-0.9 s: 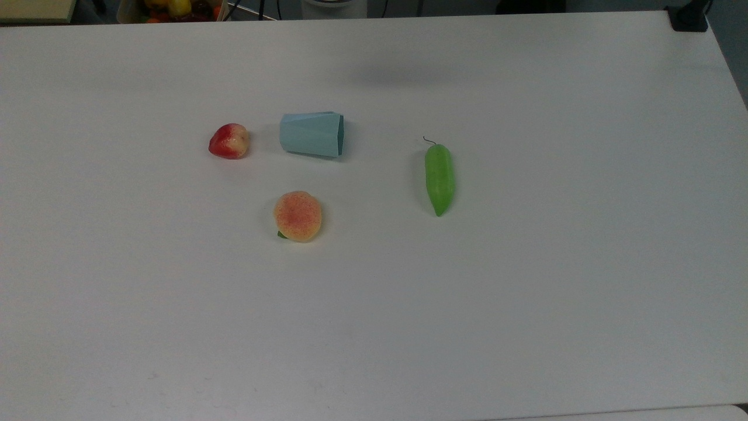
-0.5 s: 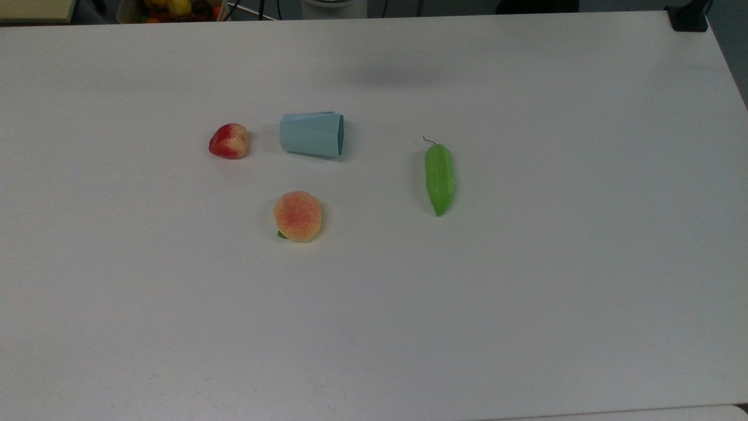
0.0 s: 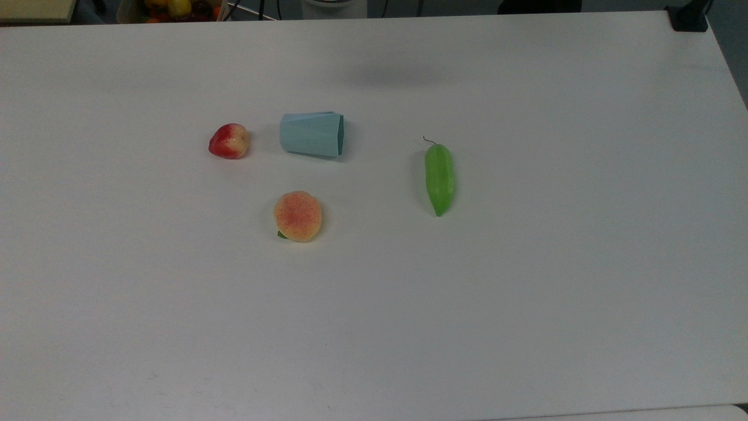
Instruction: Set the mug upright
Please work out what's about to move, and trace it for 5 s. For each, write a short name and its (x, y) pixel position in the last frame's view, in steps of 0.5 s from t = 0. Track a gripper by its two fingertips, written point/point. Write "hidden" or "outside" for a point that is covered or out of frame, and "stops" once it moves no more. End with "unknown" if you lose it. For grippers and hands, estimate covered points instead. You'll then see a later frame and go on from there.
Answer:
light blue hexagonal mug: (312, 134) (312, 134) (312, 134) (312, 134) (312, 134) (312, 134) (309, 134) (317, 132) (340, 115) (342, 92) (277, 111)
black two-finger gripper: outside outside outside (355, 68)/(416, 90) (334, 94)/(388, 116) (308, 113)/(356, 136) (292, 121)/(336, 142) (295, 123)/(331, 138) (315, 112)/(343, 118) (317, 102)/(346, 94) (256, 129)/(285, 110)

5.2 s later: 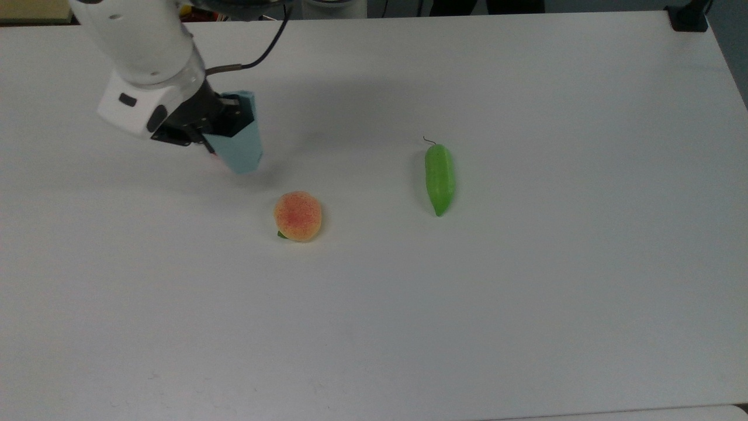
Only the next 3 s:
light blue hexagonal mug: (233, 131) (198, 168) (202, 182) (209, 186) stops
black two-finger gripper: (213, 152)/(241, 130) (178, 188)/(205, 166) (173, 208)/(210, 185) (164, 220)/(218, 195) (144, 133)/(218, 118) (158, 54)/(237, 44) outside

